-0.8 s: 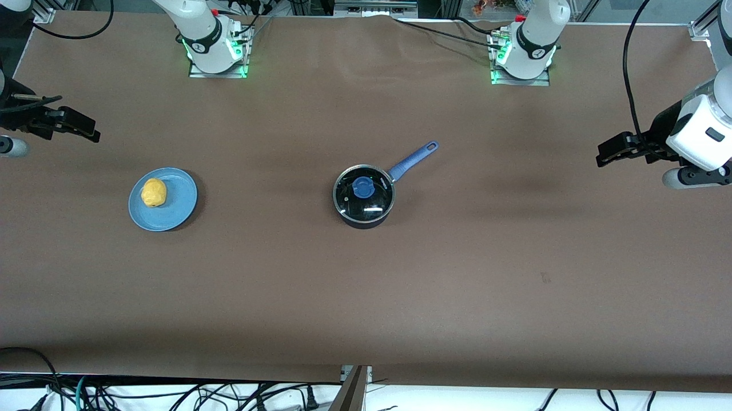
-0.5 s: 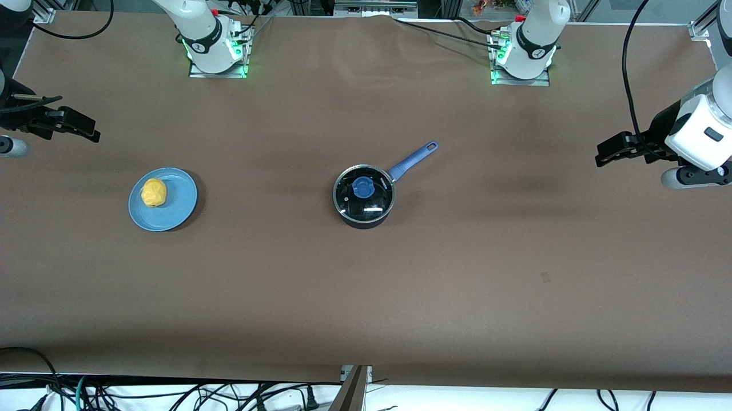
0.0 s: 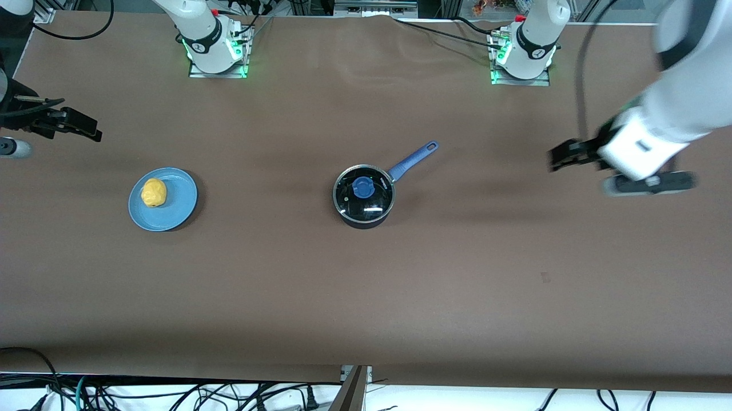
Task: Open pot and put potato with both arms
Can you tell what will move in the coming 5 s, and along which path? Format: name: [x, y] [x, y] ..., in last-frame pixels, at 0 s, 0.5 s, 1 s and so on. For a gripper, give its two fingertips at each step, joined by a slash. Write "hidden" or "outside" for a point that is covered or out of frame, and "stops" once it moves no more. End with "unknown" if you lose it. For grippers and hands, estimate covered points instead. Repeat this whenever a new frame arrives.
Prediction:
glass lid with blue knob: [364, 193] [364, 193] [364, 193] [364, 193] [364, 193] [367, 196] [391, 208] [485, 229] [559, 246] stops
yellow potato: [153, 192] [153, 192] [153, 192] [153, 192] [152, 194] [148, 194] [150, 188] [226, 182] [292, 179] [323, 185] [354, 190]
robot's left gripper: [553, 167]/[596, 165] [412, 190]/[449, 185] [362, 189]/[395, 184] [350, 191]/[382, 186] [347, 188]/[377, 184] [351, 190]/[371, 187] [376, 199]/[398, 198] [506, 229]/[529, 233] [558, 237]/[579, 244] [557, 234]/[576, 239] [557, 230]/[587, 238]
robot's right gripper: [55, 135]/[98, 137] [73, 153]/[112, 155] [113, 197]/[146, 194] [129, 195]/[160, 193] [140, 195]/[164, 194] [138, 196]/[158, 194] [133, 189]/[154, 190] [195, 182]/[215, 190] [300, 179]/[316, 194] [351, 184]/[364, 198] [357, 188]/[370, 202]

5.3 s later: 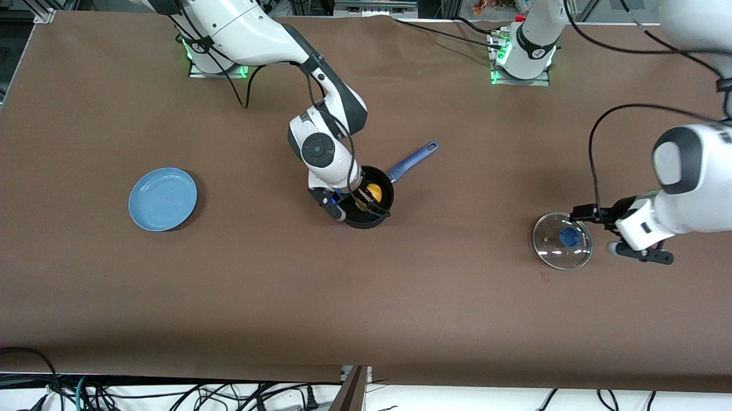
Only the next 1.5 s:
robot's left gripper: [571, 218]/[604, 225] [590, 188]/[629, 190] [606, 158]/[651, 162] [602, 160]/[646, 160]
robot's right gripper: [356, 187]/[373, 205] [326, 189]/[349, 211] [199, 178]/[233, 196] [91, 176]/[130, 179]

